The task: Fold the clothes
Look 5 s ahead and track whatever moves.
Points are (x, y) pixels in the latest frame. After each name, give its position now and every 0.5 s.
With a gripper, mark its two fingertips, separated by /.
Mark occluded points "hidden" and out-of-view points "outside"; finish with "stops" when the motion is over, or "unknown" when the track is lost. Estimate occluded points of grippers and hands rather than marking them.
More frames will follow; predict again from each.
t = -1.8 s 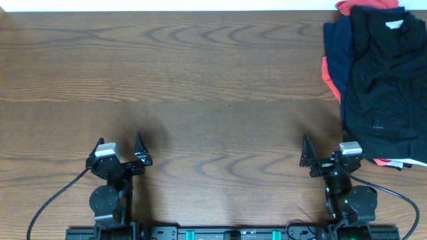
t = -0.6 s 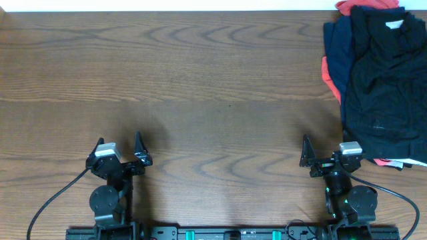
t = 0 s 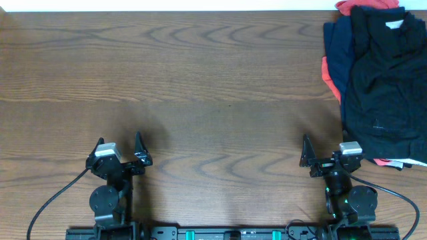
robot's left gripper: (105, 140)/(140, 134) (105, 140)/(140, 134) (105, 140)/(140, 134) (105, 140)/(140, 134) (105, 140)/(140, 134) (105, 140)/(140, 134) (105, 140)/(140, 134) (102, 137)/(138, 132) (93, 96)/(132, 91) (107, 68)/(142, 63) (147, 78)/(176, 76)
robot's right gripper: (305, 135)/(341, 131) (305, 135)/(341, 131) (305, 135)/(341, 131) (305, 135)/(341, 131) (305, 135)/(341, 131) (305, 135)/(341, 131) (306, 134)/(342, 131) (315, 128)/(354, 127) (324, 96)/(368, 93) (304, 57)/(342, 53) (314, 59)/(350, 59)

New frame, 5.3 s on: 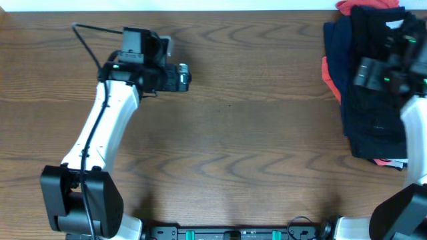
black shorts: (388, 85) (388, 85) (388, 85) (388, 80) (352, 72) (279, 79) (233, 95) (223, 99) stops
robot's left gripper: (163, 76)/(193, 78) (176, 77)/(206, 84) (181, 78)/(199, 82) (171, 68)/(181, 70) (127, 75)/(139, 75) (109, 81)/(121, 80) (92, 85)/(105, 83) (102, 86)/(114, 84) (147, 105)/(158, 104) (168, 150)/(179, 148) (170, 171)/(181, 167)
robot's right gripper: (364, 69)/(401, 77) (390, 87)/(419, 93) (403, 97)/(403, 97) (410, 56)/(410, 56) (283, 40)/(283, 40) (190, 78)/(190, 78) (152, 115)/(159, 106) (208, 83)/(235, 72) (258, 89)/(287, 87) (268, 107)/(298, 107) (277, 120)/(307, 122)

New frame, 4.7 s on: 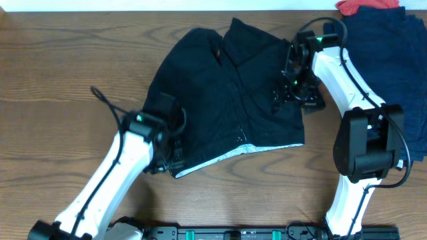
black shorts: (223, 99) (223, 99) (223, 99) (220, 95) (216, 86) (209, 64) (212, 101) (221, 102) (225, 92) (227, 81) (227, 81)
robot's left gripper: (168, 167)/(179, 164) (171, 171)/(182, 167) (171, 174)/(186, 169) (183, 169)/(183, 169) (157, 119)/(158, 119) (104, 57)/(105, 57) (81, 85)/(82, 85) (119, 67)/(120, 67) (146, 43)/(147, 43) (126, 31)/(156, 22) (124, 81)/(157, 77)
robot's right gripper: (274, 112)/(305, 113) (277, 126)/(306, 128) (276, 130)/(305, 132) (285, 137)/(285, 137) (285, 103)/(285, 103) (318, 31)/(318, 31) (340, 57)/(340, 57) (309, 49)/(309, 49) (287, 31)/(287, 31) (255, 18)/(281, 12) (258, 62)/(284, 60)

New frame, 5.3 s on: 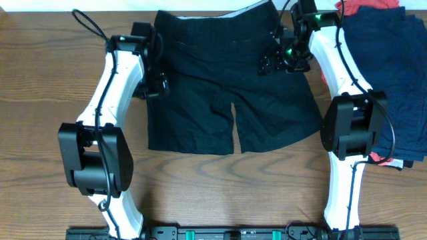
black shorts: (227, 81) (227, 81) (227, 81) (228, 82) (234, 99) (234, 101) (234, 101) (234, 101) (234, 101) (205, 108) (191, 112)
robot's left gripper: (129, 101)/(161, 97) (116, 95)/(147, 88) (95, 99)/(126, 89) (102, 86)/(133, 81) (103, 74)/(135, 73) (116, 38)/(146, 42) (150, 44)/(176, 50) (154, 46)/(173, 50) (163, 53)/(163, 53) (116, 91)/(117, 90) (94, 117)/(107, 109)
robot's right gripper: (259, 72)/(285, 71) (213, 79)/(237, 70) (210, 96)/(233, 86) (224, 113)/(249, 102) (230, 132)/(256, 121) (222, 92)/(252, 80) (239, 76)/(271, 66) (240, 74)/(273, 64) (240, 71)/(271, 62) (239, 74)/(267, 67) (241, 87)/(267, 81)

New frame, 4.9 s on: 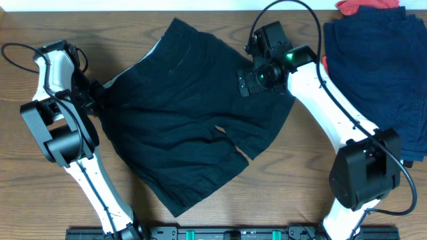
black shorts: (191, 112) (190, 112) (190, 112) (190, 112) (192, 110) (200, 103) (208, 97) (212, 93) stops
robot's left gripper: (97, 117)/(106, 110) (59, 91)/(88, 70) (69, 73)/(105, 58) (87, 65)/(124, 58) (87, 65)/(124, 58) (88, 65)/(125, 58) (99, 59)/(134, 54) (132, 63)/(156, 67) (145, 71)/(155, 74) (149, 67)/(152, 68) (148, 71)/(149, 71)
robot's right gripper: (240, 86)/(266, 81) (242, 93)/(269, 88) (242, 117)/(268, 111) (243, 127)/(267, 122) (251, 114)/(274, 111) (264, 77)/(285, 78) (271, 64)/(295, 66) (267, 49)/(290, 49) (260, 51)/(281, 48) stops

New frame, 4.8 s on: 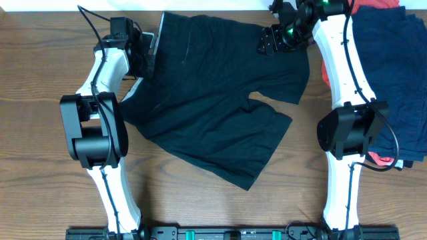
black shorts: (212, 93) (212, 93) (212, 93) (214, 93) (216, 94) (232, 91) (244, 88) stops
robot's left gripper: (151, 70)/(152, 70) (119, 80)/(120, 80) (107, 92)/(107, 92) (94, 87)/(95, 86) (96, 97)/(99, 96) (113, 104)/(117, 103) (119, 103)/(125, 102) (111, 108)/(128, 103) (140, 140)/(153, 130) (161, 135)/(171, 124) (165, 146)/(175, 135)
robot's right gripper: (259, 50)/(279, 48) (259, 51)/(277, 49) (243, 89)/(265, 88) (221, 133)/(243, 126) (233, 141)/(256, 136) (256, 121)/(280, 123) (274, 102)/(300, 108) (304, 103)/(341, 116) (311, 132)/(342, 154) (307, 140)/(335, 162) (306, 139)/(334, 161)

